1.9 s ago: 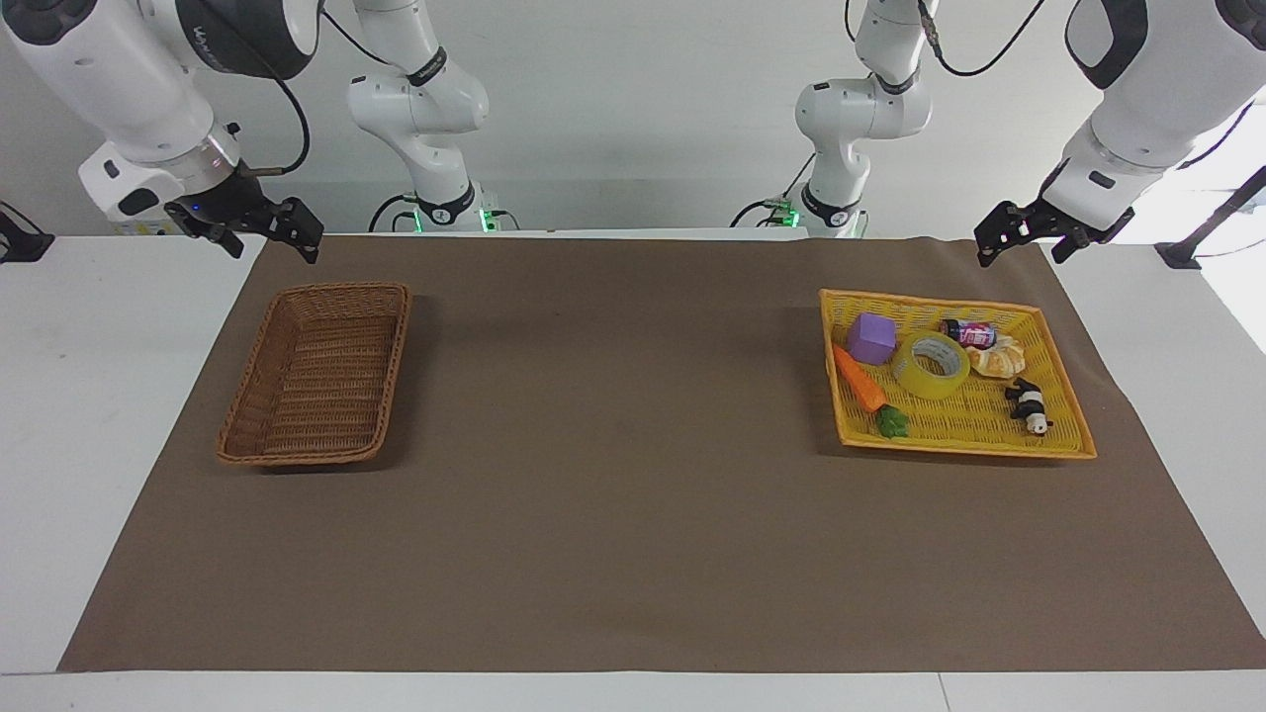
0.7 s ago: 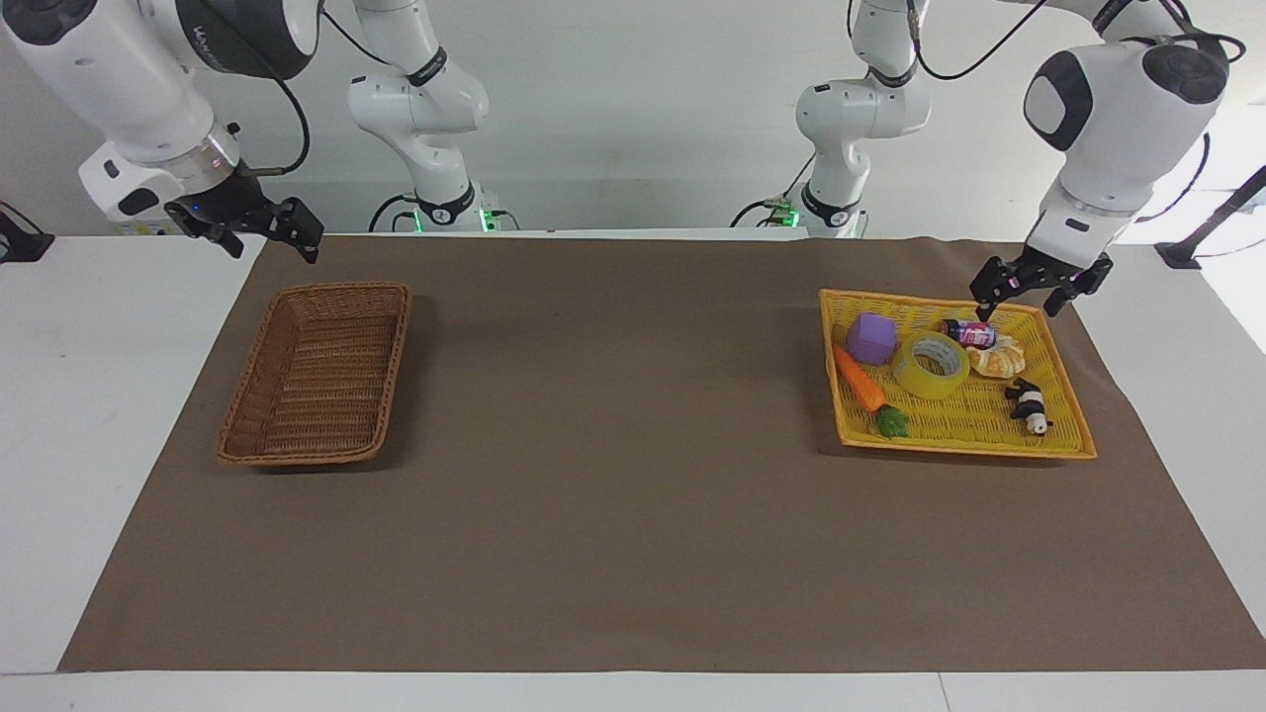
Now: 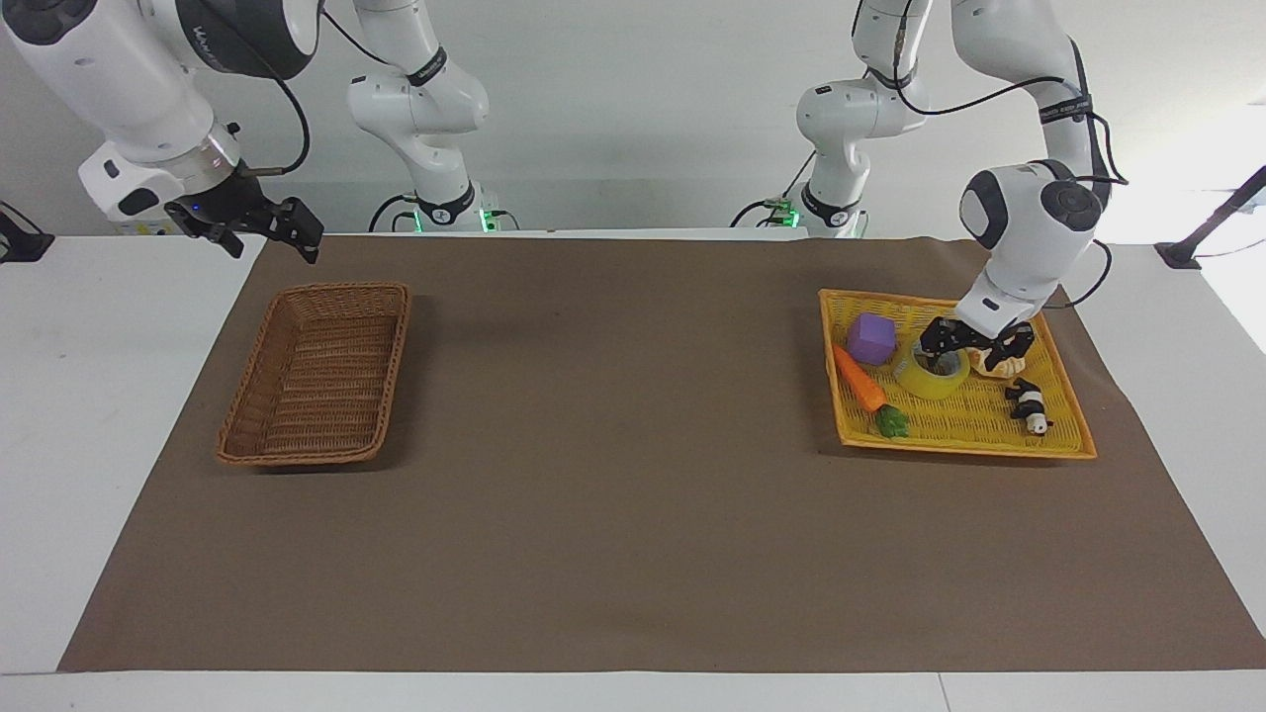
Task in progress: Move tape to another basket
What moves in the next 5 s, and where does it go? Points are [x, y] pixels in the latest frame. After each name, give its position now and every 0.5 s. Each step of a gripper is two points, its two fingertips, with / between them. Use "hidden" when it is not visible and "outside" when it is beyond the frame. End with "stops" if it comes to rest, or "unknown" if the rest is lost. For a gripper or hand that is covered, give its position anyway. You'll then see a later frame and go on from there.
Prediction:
yellow tape roll: [932, 364] [932, 364] [932, 364] [932, 364] [935, 364] [931, 357] [773, 342] [680, 336] [685, 338] [690, 342] [702, 349]
robot's left gripper: [933, 365]/[987, 368] [941, 358]/[994, 365] [950, 369]/[973, 373] [946, 375]/[965, 378] [949, 378]/[962, 380] [958, 368]/[972, 369] [741, 368]/[754, 369] [697, 351]/[710, 353] [700, 353]/[712, 355] [704, 355]/[716, 357] [721, 363]/[733, 365]
robot's right gripper: [241, 252]/[311, 258] [241, 252]/[311, 258] [241, 252]/[311, 258] [241, 252]/[311, 258] [241, 252]/[311, 258] [241, 252]/[311, 258] [241, 252]/[311, 258] [241, 254]/[311, 258] [377, 297]/[427, 267] [516, 357]/[544, 321] [610, 357]/[640, 323]

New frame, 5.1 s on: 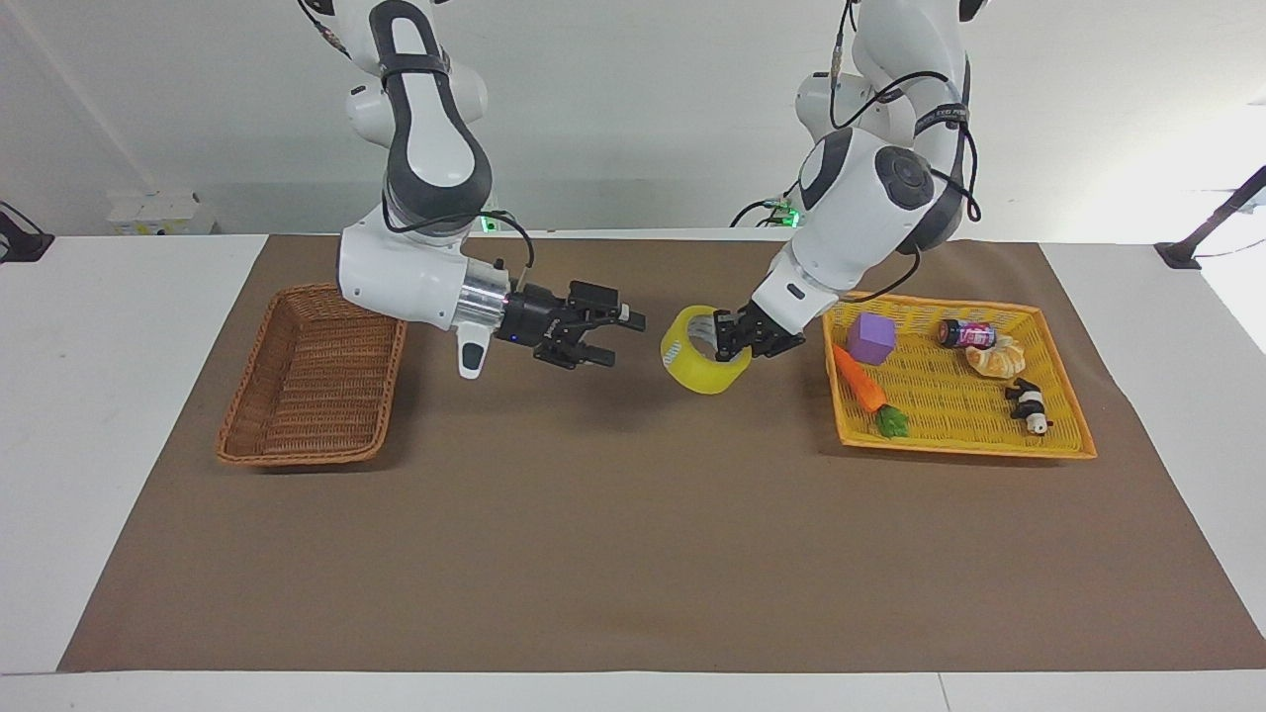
yellow tape roll: [704, 350] [704, 350] [704, 350] [703, 348] [701, 346] [697, 348] [692, 349] [607, 355] [439, 362] [367, 352] [338, 351]
robot's left gripper: [720, 363]/[733, 365] [720, 363]/[733, 365] [719, 363]/[732, 364] [719, 362]/[732, 364] [717, 361]/[730, 363] [714, 357]/[750, 362] [908, 322]/[968, 322] [1031, 304]/[1096, 299] [1032, 278]/[1100, 272] [1039, 278]/[1108, 272] [1015, 285]/[1083, 282]
robot's right gripper: [618, 359]/[646, 326] [652, 359]/[684, 327] [668, 355]/[698, 324] [673, 353]/[692, 334] [671, 352]/[690, 333] [666, 354]/[684, 334] [659, 356]/[676, 336] [598, 363]/[615, 344] [369, 363]/[380, 346] [304, 351]/[315, 336] [316, 355]/[328, 339]

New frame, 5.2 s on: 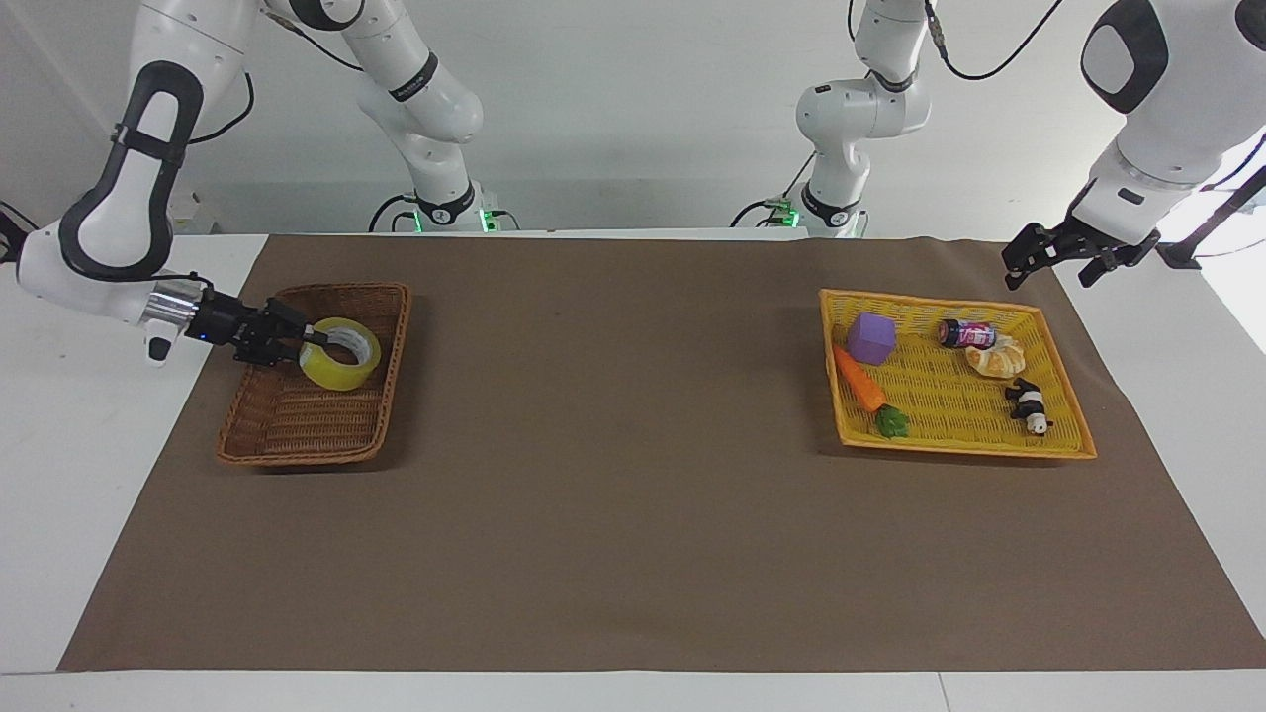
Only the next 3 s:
robot's right gripper: [314, 359]/[327, 343] [297, 364]/[321, 338] [233, 357]/[279, 326] [227, 300]/[291, 288] [204, 249]/[280, 241] [200, 246]/[275, 239] [209, 239]/[284, 233]

